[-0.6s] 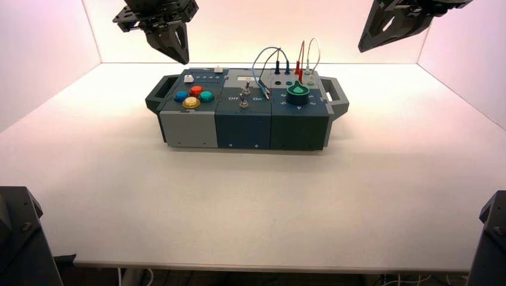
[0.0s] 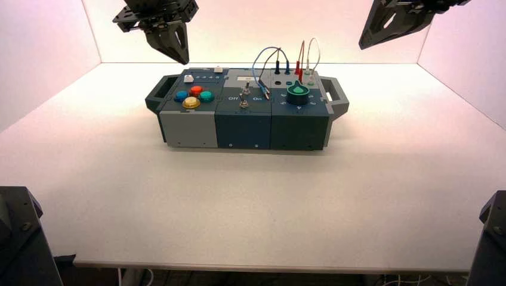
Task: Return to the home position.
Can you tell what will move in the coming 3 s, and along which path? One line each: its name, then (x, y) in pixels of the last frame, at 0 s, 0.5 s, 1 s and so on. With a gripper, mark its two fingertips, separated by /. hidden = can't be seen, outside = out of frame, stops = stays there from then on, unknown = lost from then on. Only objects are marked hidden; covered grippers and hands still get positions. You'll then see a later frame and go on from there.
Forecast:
robot's left gripper: (179, 57)/(179, 57) (175, 51)/(175, 51) (160, 11)/(160, 11) outside outside outside outside
robot's right gripper: (376, 38)/(376, 38) (385, 14)/(385, 14) outside outside outside outside outside

